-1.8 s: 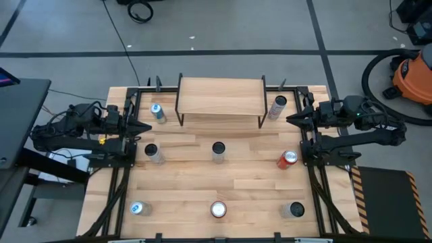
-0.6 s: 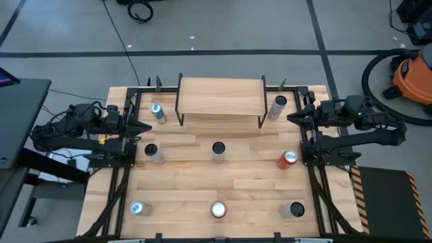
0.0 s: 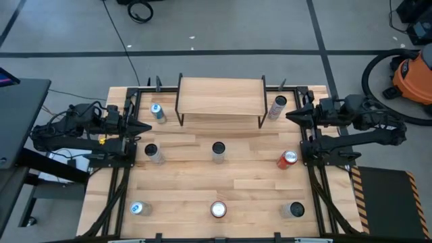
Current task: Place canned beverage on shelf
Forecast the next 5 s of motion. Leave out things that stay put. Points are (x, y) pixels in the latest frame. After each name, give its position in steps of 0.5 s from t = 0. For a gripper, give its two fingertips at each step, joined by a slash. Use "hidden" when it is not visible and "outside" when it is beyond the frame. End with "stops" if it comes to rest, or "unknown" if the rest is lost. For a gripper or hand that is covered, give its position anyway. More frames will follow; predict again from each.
robot's right gripper: (284, 117)/(284, 115) (284, 117)/(284, 114) (285, 115)/(285, 113) (284, 116)/(284, 113) (284, 115)/(284, 113) (285, 118)/(284, 116) (284, 113)/(283, 111) (284, 105)/(284, 102) (284, 99)/(285, 97) (278, 107)/(280, 100) (278, 107)/(280, 100)

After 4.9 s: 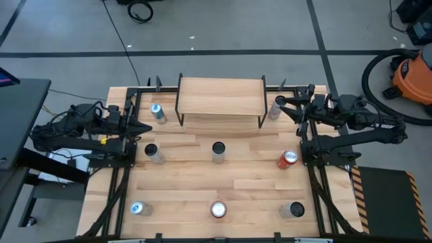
robot's right gripper: (278, 107)/(280, 100) (278, 108)/(280, 100) (277, 118)/(278, 103) (277, 119)/(278, 102) (277, 115)/(277, 99) (273, 111)/(277, 97) (275, 103)/(283, 89) (273, 95)/(285, 86) (275, 98)/(288, 92) (274, 100)/(288, 95) (274, 105)/(287, 99)

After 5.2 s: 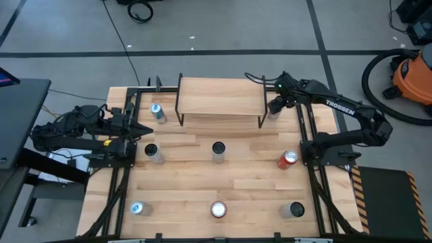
clear can with black lid: (277, 108) (277, 108) (277, 108) (280, 97) (280, 80) (276, 62) (265, 63) (256, 75) (257, 79) stops
robot's right gripper: (273, 106)/(286, 100) (275, 106)/(284, 101) (276, 105)/(285, 100) (278, 96)/(287, 91) (283, 77)/(293, 72) (279, 58)/(290, 52) (264, 62)/(274, 56) (256, 75)/(265, 67) (256, 79)/(264, 71) (257, 78)/(265, 71) (253, 80)/(261, 72)

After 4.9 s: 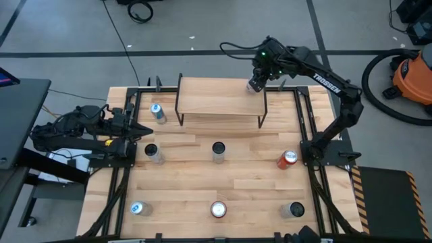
robot's right gripper: (254, 80)/(262, 72) (255, 81)/(263, 73) (256, 81)/(265, 72) (256, 80)/(265, 70) (255, 79)/(263, 69) (252, 79)/(261, 69) (252, 79)/(260, 69) (252, 80)/(261, 69) (251, 80)/(261, 68) (251, 71)/(262, 59) (249, 73)/(259, 61)

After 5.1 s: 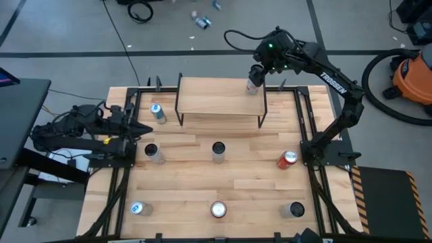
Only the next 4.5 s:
robot's left gripper: (154, 129)/(154, 130) (154, 129)/(154, 130) (154, 128)/(154, 128) (160, 125)/(160, 126) (167, 125)/(167, 126) (166, 123)/(167, 124) (166, 123)/(166, 124) (166, 123)/(166, 124) (167, 121)/(166, 132) (167, 118)/(166, 133)

